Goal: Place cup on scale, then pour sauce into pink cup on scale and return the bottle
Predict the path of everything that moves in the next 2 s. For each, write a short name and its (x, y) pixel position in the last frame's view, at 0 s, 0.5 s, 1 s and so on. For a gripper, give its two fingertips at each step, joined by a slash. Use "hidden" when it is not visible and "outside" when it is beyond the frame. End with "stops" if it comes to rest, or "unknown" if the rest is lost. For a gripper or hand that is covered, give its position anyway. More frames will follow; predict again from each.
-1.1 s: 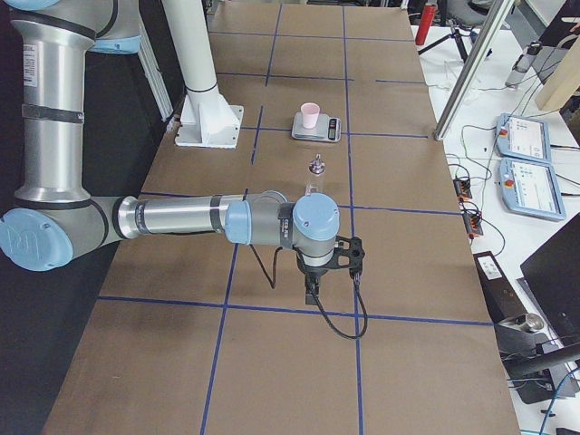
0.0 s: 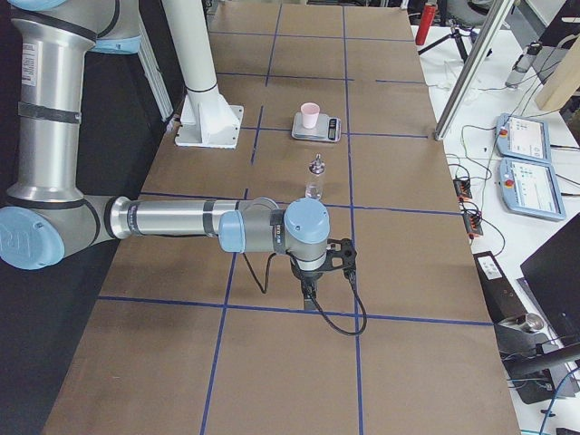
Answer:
robot's right gripper: (309, 270)/(311, 303) (301, 273)/(304, 305) (298, 271)/(300, 302) stops

